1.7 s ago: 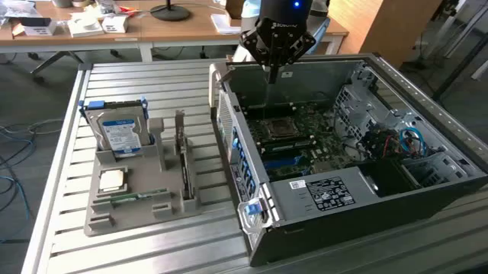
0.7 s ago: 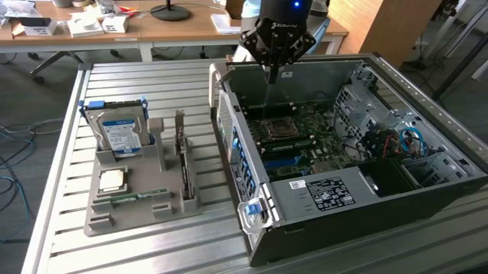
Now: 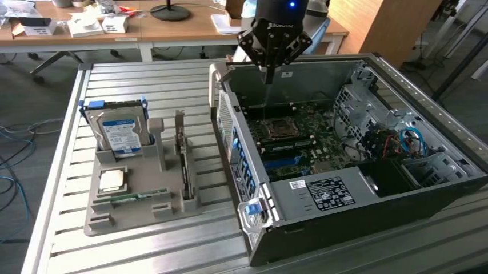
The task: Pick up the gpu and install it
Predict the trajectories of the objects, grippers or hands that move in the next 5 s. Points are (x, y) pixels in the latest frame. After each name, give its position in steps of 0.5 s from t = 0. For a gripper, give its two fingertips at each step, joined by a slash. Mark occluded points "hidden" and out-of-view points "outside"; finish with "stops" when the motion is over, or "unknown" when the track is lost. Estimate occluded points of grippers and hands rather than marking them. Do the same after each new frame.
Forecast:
gripper: (267, 81)/(266, 81) (259, 82)/(259, 82) (251, 83)/(251, 83) (243, 85)/(243, 85) (234, 86)/(234, 86) (225, 87)/(225, 87) (217, 88)/(217, 89) (209, 90)/(208, 90) (198, 92)/(198, 92) (189, 93)/(188, 93) (182, 94)/(182, 94)

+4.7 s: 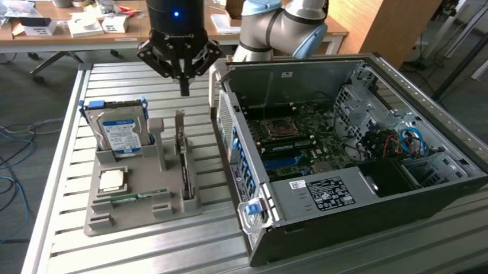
gripper: (186, 93)/(185, 93) (181, 94)/(181, 94) (181, 94)/(181, 94) (181, 97)/(181, 97) (181, 101)/(180, 101) (180, 105)/(180, 105) (180, 109)/(180, 109) (181, 115)/(180, 115) (181, 118)/(180, 118) stops

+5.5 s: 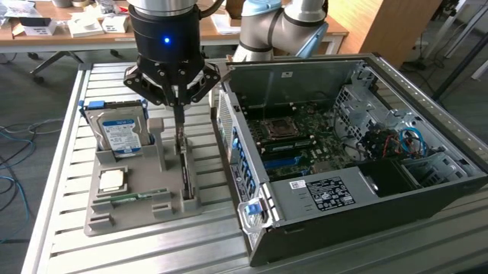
gripper: (181, 120)/(180, 120) (182, 120)/(179, 120) (187, 120)/(174, 121) (190, 119)/(170, 121) (191, 122)/(171, 124) (191, 126)/(171, 128) (191, 129)/(172, 131) (191, 132)/(172, 133) (191, 134)/(173, 136) (191, 136)/(173, 138) (191, 139)/(174, 140)

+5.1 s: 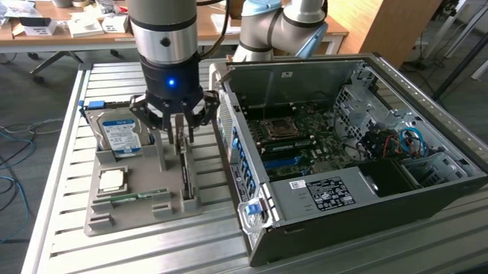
gripper: (191, 139)/(174, 141) (192, 141)/(174, 143) (192, 143)/(174, 145) (192, 144)/(174, 146) (192, 145)/(175, 147) (192, 145)/(175, 147) (192, 146)/(175, 148) (192, 149)/(175, 150) (192, 150)/(175, 152) stops

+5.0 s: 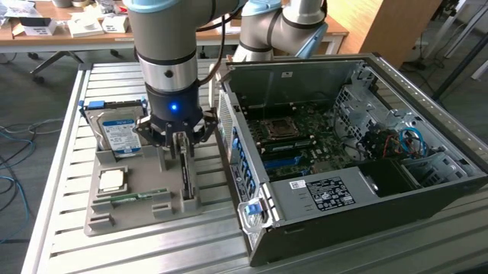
gripper: (192, 154)/(176, 155) (193, 155)/(176, 157) (193, 157)/(176, 159) (193, 158)/(177, 160) (193, 160)/(177, 161) (193, 161)/(177, 163) stops

